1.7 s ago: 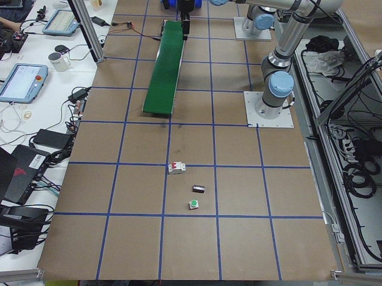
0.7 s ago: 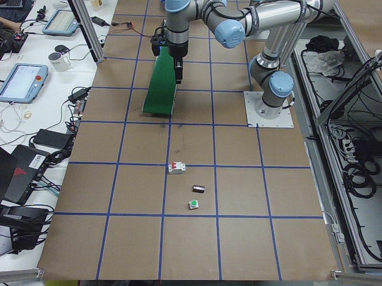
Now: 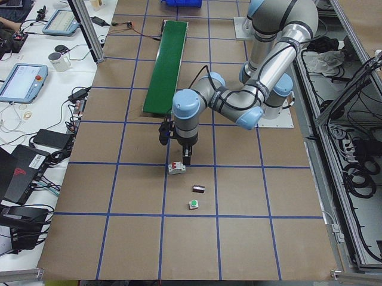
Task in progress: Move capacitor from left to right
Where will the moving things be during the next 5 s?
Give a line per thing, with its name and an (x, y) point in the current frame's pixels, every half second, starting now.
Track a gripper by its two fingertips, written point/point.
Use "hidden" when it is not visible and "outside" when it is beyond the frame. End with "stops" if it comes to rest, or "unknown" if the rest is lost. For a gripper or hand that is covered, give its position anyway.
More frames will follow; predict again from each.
dark cylindrical capacitor: (199, 189) (199, 189) (199, 189) (199, 189) (199, 189) (199, 189) (199, 189) (198, 187) (196, 182) (182, 155) (173, 135)
robot's left gripper: (187, 162)/(189, 144) (192, 193)/(192, 174) (197, 195)/(197, 177) (199, 192)/(199, 174) (199, 192)/(199, 175) (199, 191)/(199, 179) (199, 190)/(199, 182) (199, 189)/(199, 182) (195, 182)/(195, 175) (178, 152)/(178, 146) (163, 120)/(164, 115)

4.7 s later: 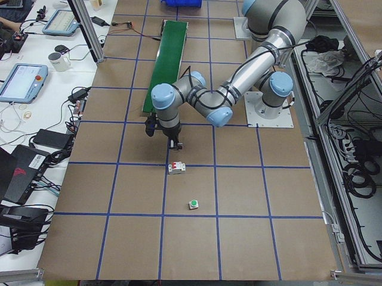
dark cylindrical capacitor: (177, 146) (170, 129) (164, 111) (159, 99) (158, 98) (157, 97) (158, 93) (159, 89) (160, 84) (161, 79) (162, 74)
robot's left gripper: (171, 140)/(172, 134) (161, 110)/(162, 106) (160, 103)/(161, 98) (160, 102)/(160, 97) (158, 102)/(159, 98) (157, 100)/(158, 95) (156, 93)/(158, 85) (166, 75)/(166, 64) (182, 57)/(183, 45) (187, 50)/(187, 38) (187, 47)/(188, 35)
robot's right gripper: outside outside outside outside outside outside outside outside outside outside (178, 15)/(179, 7)

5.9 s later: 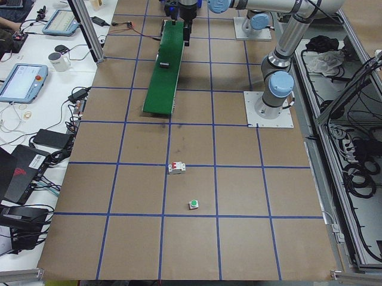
dark cylindrical capacitor: (164, 65) (165, 60) (167, 56) (168, 52) (168, 48) (169, 44) (170, 40) (171, 36) (172, 32) (172, 27) hidden
robot's right gripper: (174, 26)/(175, 21) (174, 25)/(174, 21) (174, 25)/(174, 21) (173, 25)/(173, 21) (173, 26)/(173, 22) (171, 27)/(172, 23) (169, 27)/(171, 23) (171, 31)/(173, 27) (173, 33)/(174, 29) (172, 26)/(172, 23) outside

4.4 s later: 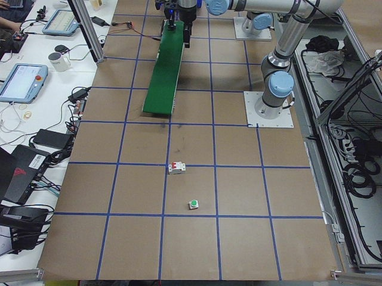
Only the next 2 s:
robot's right gripper: (172, 28)/(172, 25) (170, 3)/outside outside outside outside

